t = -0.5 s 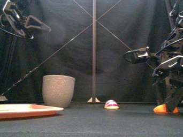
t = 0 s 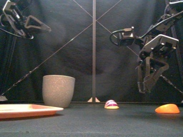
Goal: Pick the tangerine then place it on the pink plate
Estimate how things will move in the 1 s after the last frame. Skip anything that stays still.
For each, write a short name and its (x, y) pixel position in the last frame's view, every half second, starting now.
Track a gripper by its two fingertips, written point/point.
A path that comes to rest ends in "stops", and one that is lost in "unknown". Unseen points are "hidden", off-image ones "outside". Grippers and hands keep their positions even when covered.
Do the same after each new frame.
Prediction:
orange tangerine wedge: (168, 109) (168, 109) (160, 104)
right gripper: (141, 92)/(147, 92) (159, 105)/(167, 106) (157, 104)/(164, 106)

